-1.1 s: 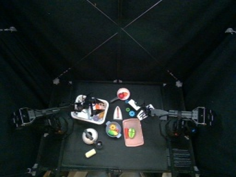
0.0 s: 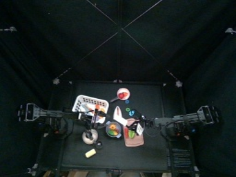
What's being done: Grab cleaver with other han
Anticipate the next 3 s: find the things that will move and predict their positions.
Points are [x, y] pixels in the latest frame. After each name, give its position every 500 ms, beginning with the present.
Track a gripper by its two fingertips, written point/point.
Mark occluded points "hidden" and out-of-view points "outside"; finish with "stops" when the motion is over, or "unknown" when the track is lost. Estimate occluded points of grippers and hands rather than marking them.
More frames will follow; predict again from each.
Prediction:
white toy cleaver: [122, 122] [122, 125] [123, 126] stops
robot's left gripper: [107, 118]/[105, 126] [111, 118]/[110, 126] [114, 122]/[112, 128] [115, 125]/[113, 130] [116, 126]/[114, 128] stops
robot's right gripper: [129, 129]/[130, 126] [129, 133]/[130, 130] [130, 134]/[131, 131] [130, 135]/[131, 132] [130, 136]/[131, 133] [130, 135]/[131, 133] [130, 137]/[132, 130]

